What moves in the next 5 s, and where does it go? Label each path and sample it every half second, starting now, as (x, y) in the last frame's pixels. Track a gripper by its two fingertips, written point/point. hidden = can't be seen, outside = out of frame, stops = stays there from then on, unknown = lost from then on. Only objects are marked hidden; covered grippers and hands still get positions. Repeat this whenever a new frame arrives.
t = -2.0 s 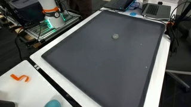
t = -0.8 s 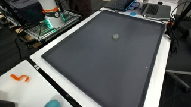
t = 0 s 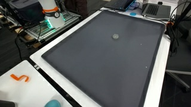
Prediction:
white scraper with markers: hidden hidden hidden hidden hidden (110, 0) (116, 4) (122, 8) (123, 10) (126, 10) (131, 12)
gripper: outside outside outside outside outside outside (120, 5)/(120, 5) (124, 10)/(124, 10) (125, 12)/(125, 12) (127, 11)/(127, 11) (134, 12)/(134, 12)

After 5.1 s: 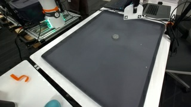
white scraper with markers: (133, 12) (135, 16) (137, 20) (138, 23) (136, 26) (133, 26) (130, 24) (127, 22) (124, 20) (120, 18) (114, 18)
gripper: (135, 13)/(135, 13) (139, 17)/(139, 17) (141, 21)/(141, 21) (140, 24)/(140, 24) (138, 26)/(138, 26) (135, 27)/(135, 27) (131, 26)/(131, 25) (128, 23)/(129, 22) (126, 21)/(126, 20) (121, 19)/(121, 19) (115, 19)/(116, 18)

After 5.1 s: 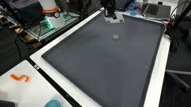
white scraper with markers: (114, 18) (112, 17) (113, 15) (113, 14) (115, 10) (118, 5) (122, 2) (125, 0) (127, 0) (127, 0) (125, 6)
gripper: (115, 19)/(115, 18) (113, 18)/(113, 18) (114, 16)/(114, 16) (114, 15)/(114, 15) (116, 12)/(116, 12) (119, 6)/(119, 6) (124, 2)/(124, 2) outside outside outside (126, 6)/(126, 6)

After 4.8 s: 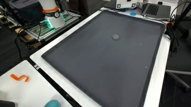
white scraper with markers: (127, 1) (122, 12) (120, 20) (120, 24) (121, 28) (122, 29) (122, 30) (120, 31) (118, 32) (116, 32) (114, 33)
gripper: (129, 1)/(129, 1) (122, 14)/(122, 14) (119, 23)/(119, 23) (119, 27)/(119, 27) (123, 28)/(123, 28) (124, 29)/(124, 29) (123, 32)/(123, 31) (121, 33)/(121, 32) (119, 33)/(119, 33) (117, 33)/(117, 33) (116, 34)/(115, 33)

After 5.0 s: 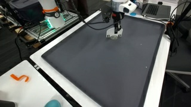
white scraper with markers: (114, 33) (112, 33) (110, 33) (108, 34) (107, 34) (108, 34) (108, 34) (107, 35) (107, 35) (108, 31) (110, 27)
gripper: (116, 34)/(115, 33) (113, 34)/(113, 34) (111, 34)/(111, 34) (109, 35)/(109, 35) (109, 35)/(109, 35) (109, 36)/(109, 35) (109, 36)/(109, 35) (109, 36)/(109, 36) (109, 37)/(109, 37) (109, 36)/(109, 36) (111, 30)/(111, 29)

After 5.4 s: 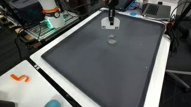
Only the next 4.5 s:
white scraper with markers: (110, 23) (115, 18) (120, 12) (122, 12) (122, 11) (122, 8) (122, 10) (124, 12) (127, 14) (129, 16)
gripper: (112, 25)/(112, 25) (116, 19)/(116, 19) (121, 14)/(121, 13) (123, 14)/(123, 13) (123, 13)/(124, 13) (123, 10)/(123, 9) (124, 11)/(124, 11) (126, 11)/(126, 11) (128, 14)/(128, 14) (130, 17)/(130, 17)

